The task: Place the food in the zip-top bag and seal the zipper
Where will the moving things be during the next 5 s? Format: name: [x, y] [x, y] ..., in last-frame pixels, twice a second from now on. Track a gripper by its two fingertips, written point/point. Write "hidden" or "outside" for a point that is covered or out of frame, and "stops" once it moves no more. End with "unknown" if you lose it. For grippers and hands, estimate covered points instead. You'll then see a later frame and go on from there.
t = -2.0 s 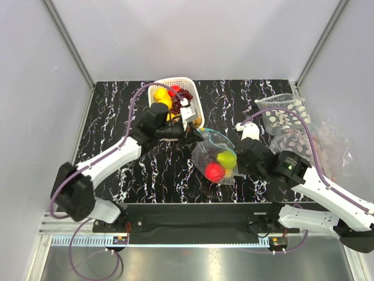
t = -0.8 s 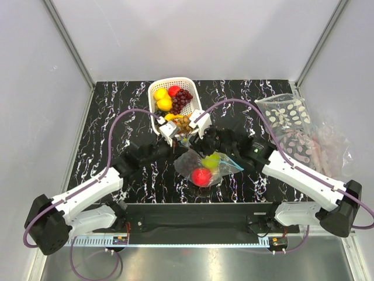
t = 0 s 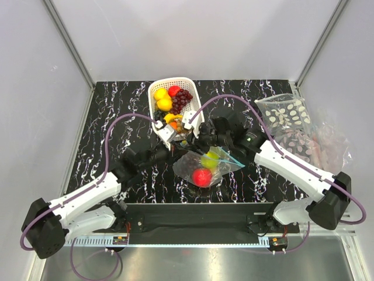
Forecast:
robot's left gripper: [188, 150]/[188, 150] [186, 151]/[186, 151] [186, 152]/[186, 152] [184, 151]/[185, 152] [174, 145]/[183, 152] [178, 147]/[182, 150] [183, 151]/[183, 151] [184, 152]/[184, 152] [182, 151]/[182, 151] stops
robot's right gripper: [185, 147]/[187, 140] [183, 147]/[185, 139] [182, 147]/[184, 136] [182, 143]/[182, 143] [184, 141]/[184, 141] [184, 143]/[185, 141] [182, 146]/[183, 139] [180, 147]/[180, 143] [179, 146]/[179, 146] [183, 146]/[183, 146] [183, 146]/[183, 146]

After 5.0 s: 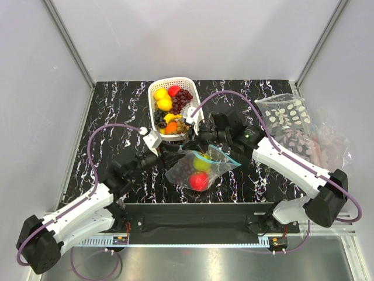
clear zip-top bag with blue zipper: [200, 167] [202, 167] [202, 168] [192, 164] [183, 159] [178, 155] [176, 154] [175, 153] [180, 143] [186, 149] [188, 153]
red apple: [199, 181] [202, 179] [203, 180] [193, 177] [183, 174] [178, 170] [176, 169] [175, 169] [183, 159] [188, 162] [188, 166]
green pear: [202, 162] [206, 161] [206, 162] [198, 160] [191, 157] [185, 153] [182, 152] [182, 152] [187, 141] [192, 145] [193, 148]
dark grape bunch: [183, 170] [185, 170] [186, 171] [179, 164] [172, 159] [166, 155] [165, 154] [164, 154] [169, 150] [173, 152] [174, 153]
small yellow-orange fruit: [207, 173] [210, 173] [211, 173] [202, 171] [194, 170] [189, 166] [186, 164] [186, 164] [193, 157] [196, 158] [197, 160]
robot's left gripper: [181, 147]/[185, 153] [186, 149]/[186, 149] [185, 150]/[185, 150] [174, 144]/[174, 144] [156, 133]/[156, 133] [153, 132]/[153, 132] [150, 131]/[150, 131] [150, 131]/[150, 131] [145, 129]/[152, 129] [139, 131]/[154, 132] [121, 137]/[141, 142]
robot's right gripper: [183, 146]/[183, 146] [183, 145]/[183, 145] [186, 147]/[186, 147] [193, 149]/[193, 149] [206, 152]/[206, 152] [211, 160]/[217, 155] [198, 151]/[210, 140] [187, 145]/[190, 141] [192, 126]/[192, 126] [190, 122]/[205, 114] [227, 131]/[247, 126]

